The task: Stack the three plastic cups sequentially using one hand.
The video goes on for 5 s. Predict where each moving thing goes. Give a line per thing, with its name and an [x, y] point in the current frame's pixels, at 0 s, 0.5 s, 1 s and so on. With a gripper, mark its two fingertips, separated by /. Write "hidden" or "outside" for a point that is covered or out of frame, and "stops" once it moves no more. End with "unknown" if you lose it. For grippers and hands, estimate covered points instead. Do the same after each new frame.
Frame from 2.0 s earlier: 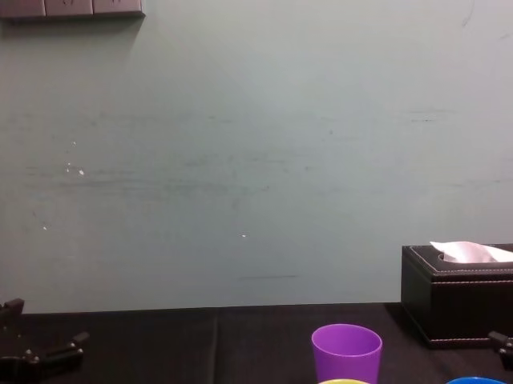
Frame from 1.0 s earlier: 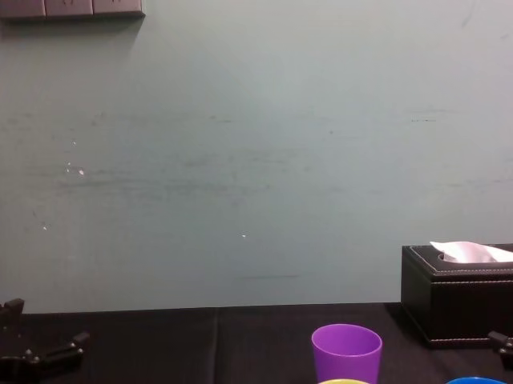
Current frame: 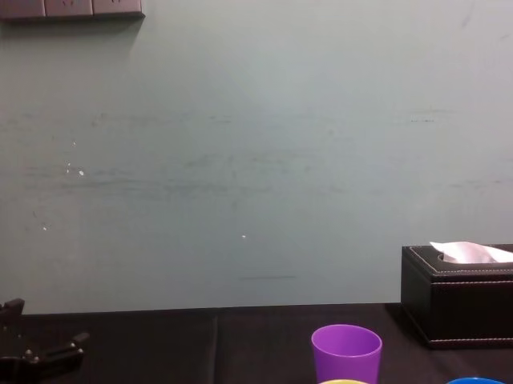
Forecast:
blue plastic cup: [475, 382] [475, 382] [475, 382] [475, 382] [475, 382] [475, 382] [475, 382] [476, 382] [460, 335] [414, 293] [366, 280]
right gripper: outside outside outside outside outside outside outside outside [414, 308]/[460, 286] [377, 284]/[420, 264] [331, 269]/[371, 251]

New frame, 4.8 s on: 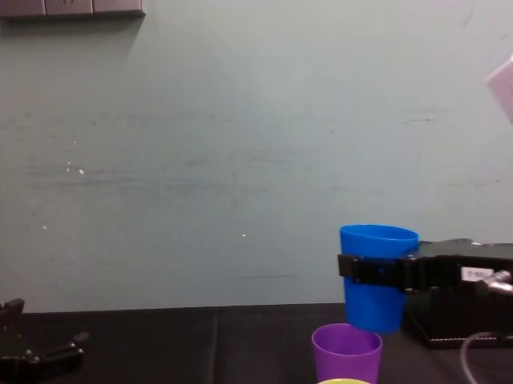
blue plastic cup: [378, 276] [349, 285] [346, 306] [345, 326] [346, 340] [347, 351] [347, 358] stops
right gripper: [341, 265]/[382, 247] [315, 275]/[355, 258] [312, 300]/[352, 279] [311, 323]/[351, 300] [310, 332]/[353, 306] [312, 319]/[362, 293] [356, 317]/[401, 292] [461, 347]/[481, 319] outside outside outside

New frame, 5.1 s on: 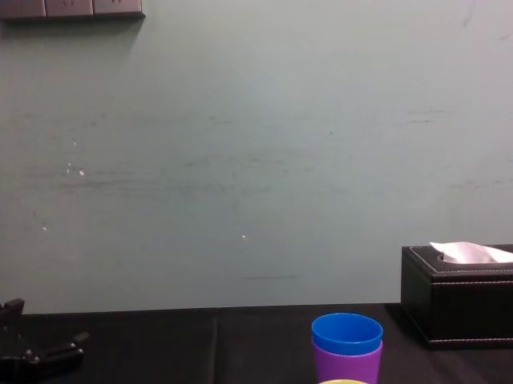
yellow plastic cup: [346, 382] [346, 382] [346, 382] [347, 382] [351, 382] [352, 339] [352, 283] [352, 244] [347, 271] [344, 290] [343, 304]
right gripper: outside outside outside outside outside outside outside [315, 230]/[357, 213] [312, 258]/[353, 240] [310, 279]/[350, 259] [308, 295]/[349, 274]

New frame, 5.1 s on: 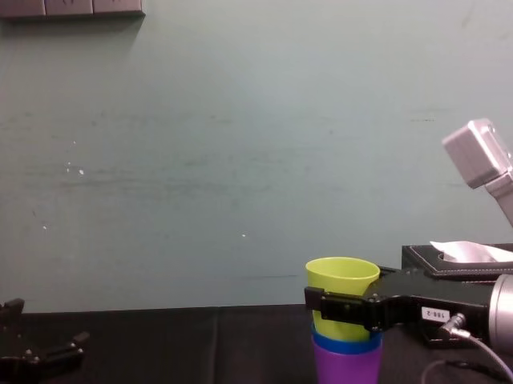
yellow plastic cup: [342, 306] [343, 323] [346, 342] [347, 347] stops
right gripper: [308, 298]/[349, 276] [306, 308]/[349, 285] [305, 311]/[351, 284] [320, 291]/[368, 266] [377, 292]/[435, 271] [399, 326]/[465, 304] [395, 349]/[459, 324] stops

